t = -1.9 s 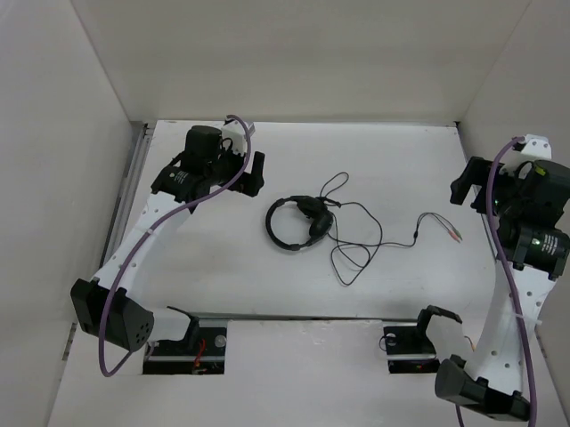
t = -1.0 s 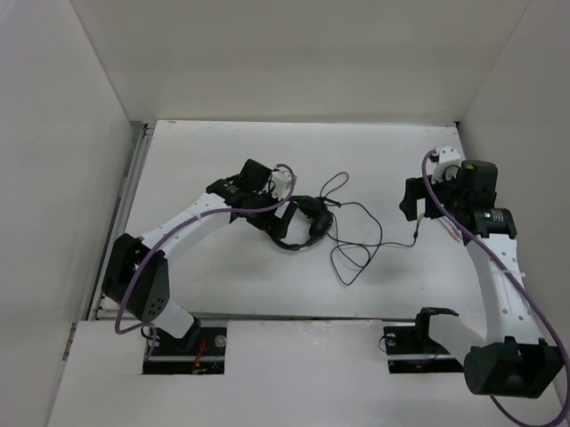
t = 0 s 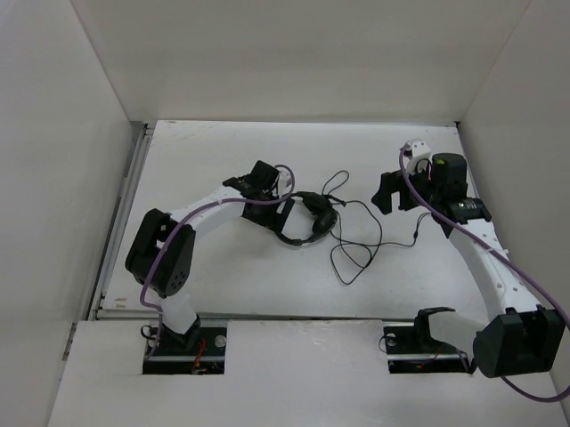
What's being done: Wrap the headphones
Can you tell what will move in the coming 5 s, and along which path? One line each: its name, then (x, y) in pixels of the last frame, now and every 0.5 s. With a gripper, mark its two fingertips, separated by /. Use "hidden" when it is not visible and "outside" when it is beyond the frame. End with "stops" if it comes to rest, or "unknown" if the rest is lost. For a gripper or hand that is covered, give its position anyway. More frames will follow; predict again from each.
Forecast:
black wired headphones: (305, 218) (305, 218) (308, 217) (316, 225) (300, 179) (285, 130) (281, 108) (258, 79) (236, 50) (207, 34) (237, 82)
robot's left gripper: (258, 220)/(280, 231) (266, 224)/(280, 228) (274, 227)/(281, 228) (286, 221)/(289, 222) (267, 179)/(270, 179) (245, 127)/(247, 127) (238, 105)/(241, 105) (217, 76)/(220, 76) (207, 61)/(209, 60) (174, 55)/(176, 54) (189, 98)/(192, 96)
robot's right gripper: (372, 198)/(397, 189) (370, 194)/(395, 186) (373, 191)/(398, 184) (376, 190)/(401, 185) (368, 189)/(392, 182) (328, 182)/(348, 164) (299, 173)/(317, 155) (279, 163)/(288, 152) (263, 225)/(263, 220) (287, 214)/(287, 214) (342, 145)/(342, 145)

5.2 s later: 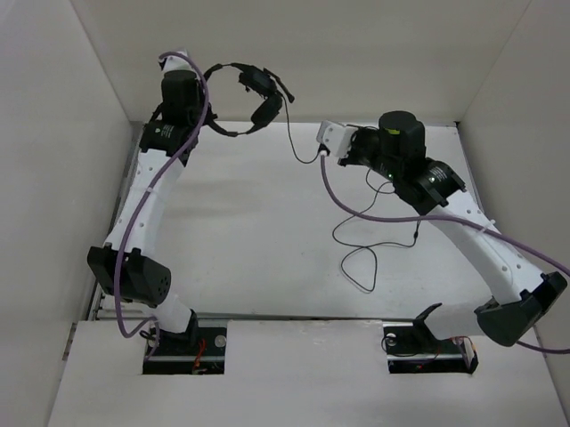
black wired headphones: (247, 98) (295, 146) (325, 176) (343, 179) (350, 170) (365, 149) (359, 106) (353, 63) (340, 48) (331, 40) (311, 60)
robot's left gripper: (201, 107)/(204, 106) (258, 144)/(261, 145) (285, 158)/(288, 160) (306, 155)/(309, 156) (312, 141)/(315, 142) (329, 130)/(332, 132) (338, 102)/(342, 104) (303, 52)/(306, 53) (287, 44)/(291, 44) (275, 40)/(278, 40) (252, 55)/(255, 55)
robot's right gripper: (346, 131)/(346, 131) (341, 78)/(341, 78) (377, 84)/(377, 84) (361, 105)/(361, 105) (356, 115)/(356, 115) (350, 123)/(350, 123) (339, 143)/(340, 142) (318, 185)/(319, 184) (302, 200)/(303, 198) (291, 206)/(291, 204) (293, 205)/(293, 205)

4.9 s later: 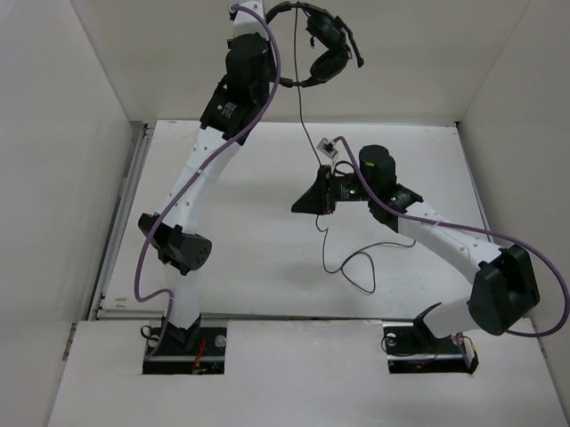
black wired headphones: (313, 44) (306, 98) (305, 144) (325, 160) (342, 172) (353, 173) (364, 168) (381, 138) (392, 111) (391, 89) (384, 71)
robot's left gripper: (257, 47)/(261, 47) (253, 106)/(256, 106) (264, 134)/(267, 134) (283, 147)/(285, 148) (302, 156)/(304, 157) (316, 161)/(319, 162) (323, 152)/(326, 153) (339, 112)/(342, 114) (350, 89)/(353, 91) (340, 63)/(344, 64) (326, 51)/(330, 52)
robot's right gripper: (291, 208)/(291, 207) (303, 186)/(303, 186) (346, 132)/(346, 132) (362, 103)/(362, 103) (377, 104)/(377, 104) (373, 121)/(373, 121) (365, 142)/(365, 142) (353, 166)/(355, 165) (351, 172)/(353, 172) (343, 169)/(344, 169) (321, 177)/(321, 176)

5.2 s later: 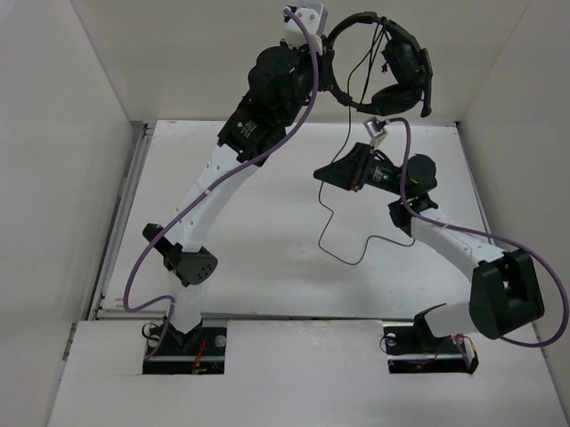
black wired headphones: (381, 65) (353, 40) (324, 42) (336, 115) (345, 139) (352, 158) (360, 167) (370, 160) (392, 149) (403, 99) (380, 58)
robot's left gripper: (327, 49)/(331, 50) (294, 31)/(298, 31) (269, 37)/(272, 37) (288, 103)/(291, 104) (289, 117)/(292, 117) (304, 140)/(307, 141) (320, 147)/(323, 148) (326, 139)/(329, 141) (349, 113)/(353, 115) (353, 68)/(357, 69) (317, 27)/(322, 28)
robot's right gripper: (314, 173)/(313, 172) (302, 190)/(301, 188) (297, 197)/(297, 197) (320, 170)/(320, 170) (362, 153)/(362, 153) (395, 118)/(395, 118) (393, 99)/(393, 99) (391, 105)/(392, 105) (356, 133)/(358, 132) (333, 163)/(334, 162) (324, 187)/(325, 186)

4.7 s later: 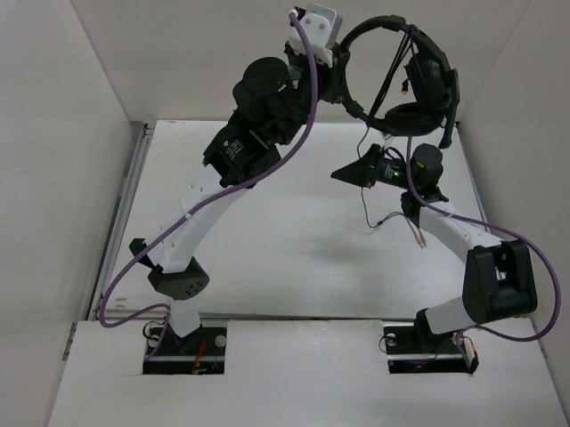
black wired headphones: (401, 77) (368, 46) (348, 25) (338, 23) (346, 26) (337, 55) (333, 108) (335, 150) (346, 162) (364, 164) (393, 129)
robot's left gripper: (342, 49)/(347, 51) (305, 20)/(310, 21) (283, 11)/(287, 12) (271, 10)/(275, 10) (284, 16)/(288, 16) (283, 32)/(287, 32) (292, 105)/(295, 106) (290, 121)/(293, 122) (315, 137)/(317, 139) (329, 134)/(332, 136) (348, 93)/(351, 95)
robot's right gripper: (331, 173)/(332, 173) (320, 196)/(321, 194) (310, 218)/(311, 215) (310, 214)/(310, 214) (299, 220)/(299, 220) (301, 205)/(301, 205) (352, 150)/(352, 150) (393, 114)/(393, 114) (403, 96)/(403, 96) (406, 106)/(407, 105) (360, 141)/(363, 140)

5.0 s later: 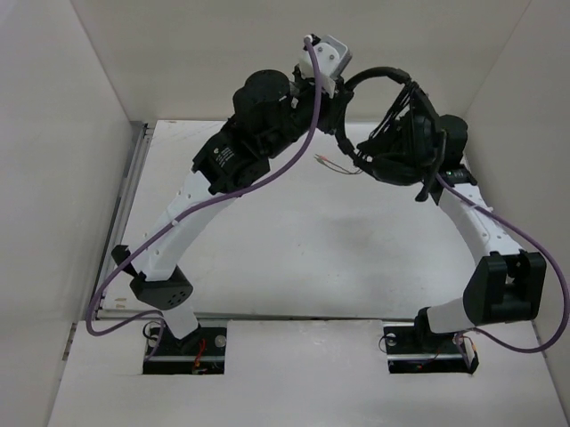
black wired headphones: (394, 128) (399, 98) (397, 66) (382, 40) (364, 40) (349, 90) (356, 130) (364, 146) (368, 155) (367, 163) (366, 167)
robot's left gripper: (349, 88)/(352, 91) (360, 67)/(364, 69) (334, 29)/(338, 31) (316, 17)/(321, 18) (300, 20)/(304, 21) (303, 74)/(306, 75) (318, 127)/(321, 129) (322, 119)/(325, 121) (329, 129)/(332, 131) (338, 140)/(341, 142) (326, 133)/(329, 135)
robot's right gripper: (357, 145)/(360, 143) (339, 163)/(340, 162) (339, 172)/(340, 172) (331, 179)/(331, 179) (319, 183)/(319, 183) (362, 123)/(362, 123) (393, 104)/(393, 104) (409, 101)/(409, 101) (402, 99)/(402, 99) (387, 107)/(387, 107) (391, 113)/(391, 113)

